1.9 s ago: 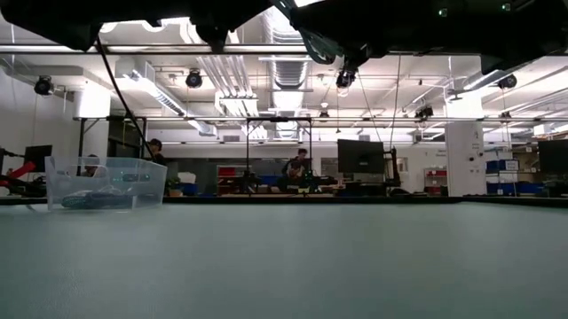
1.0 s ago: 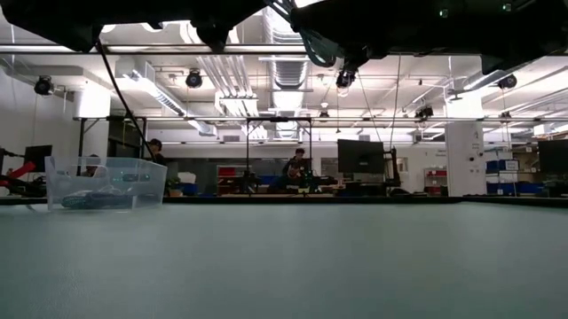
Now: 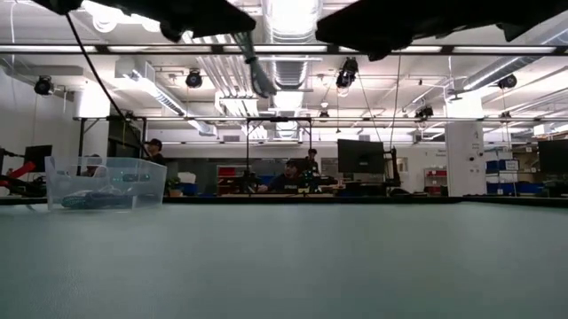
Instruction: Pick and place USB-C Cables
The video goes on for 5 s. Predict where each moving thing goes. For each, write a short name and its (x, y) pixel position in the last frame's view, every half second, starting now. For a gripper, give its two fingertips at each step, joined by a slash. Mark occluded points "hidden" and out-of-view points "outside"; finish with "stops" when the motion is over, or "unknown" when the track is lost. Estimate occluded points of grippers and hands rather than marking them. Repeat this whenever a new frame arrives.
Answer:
bundled white USB-C cable: (249, 58) (217, 72) (184, 87) (153, 93) (119, 114) (118, 128) (126, 139) (130, 150) (126, 160) (126, 167) (128, 176)
robot's left gripper: (251, 24)/(252, 24) (216, 42)/(216, 42) (192, 63)/(193, 63) (166, 67)/(166, 67) (139, 106)/(139, 106) (137, 126)/(137, 127) (149, 136)/(150, 136) (156, 143)/(156, 143) (144, 150)/(145, 151) (145, 150)/(146, 150) (147, 157)/(148, 157)
robot's right gripper: outside/(308, 10) (324, 18)/(322, 27) (339, 14)/(337, 19) (352, 26)/(350, 30) (353, 29)/(351, 32) (354, 35)/(352, 38) (354, 37)/(353, 39) (354, 38)/(353, 40) (355, 41)/(353, 43) stops

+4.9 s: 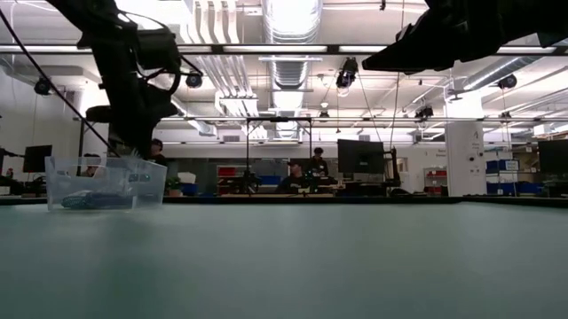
bundled white USB-C cable: (128, 175) (128, 181) (126, 182) (124, 183) (124, 184) (124, 187) stops
robot's left gripper: (145, 156)/(146, 156) (145, 160)/(147, 160) (145, 160)/(149, 160) (146, 159)/(150, 159) (146, 160)/(150, 159) (142, 160)/(154, 159) (148, 153)/(161, 152) (153, 135)/(166, 132) (176, 103)/(182, 96) (172, 87)/(170, 80) (166, 88)/(163, 82)
robot's right gripper: (355, 43)/(354, 45) (355, 43)/(354, 45) (355, 43)/(354, 45) (355, 43)/(354, 45) (355, 43)/(354, 45) (355, 43)/(354, 45) (355, 43)/(354, 45) (356, 45)/(355, 47) (358, 54)/(356, 56) (359, 73)/(357, 74) (375, 66)/(373, 68)

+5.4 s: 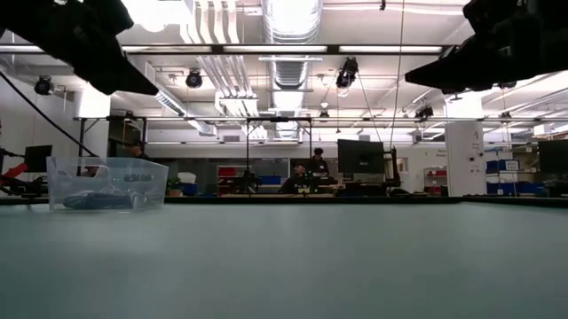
robot's left gripper: (156, 88)/(156, 87) (146, 93)/(146, 93) (135, 83)/(135, 83) (132, 91)/(132, 91) (132, 94)/(132, 94) (135, 91)/(135, 91) stops
robot's right gripper: (398, 60)/(396, 62) (416, 60)/(414, 63) (430, 48)/(428, 50) (439, 41)/(437, 43) (453, 39)/(451, 41) (447, 47)/(446, 47) (440, 63)/(440, 63) (438, 67)/(438, 67) stops

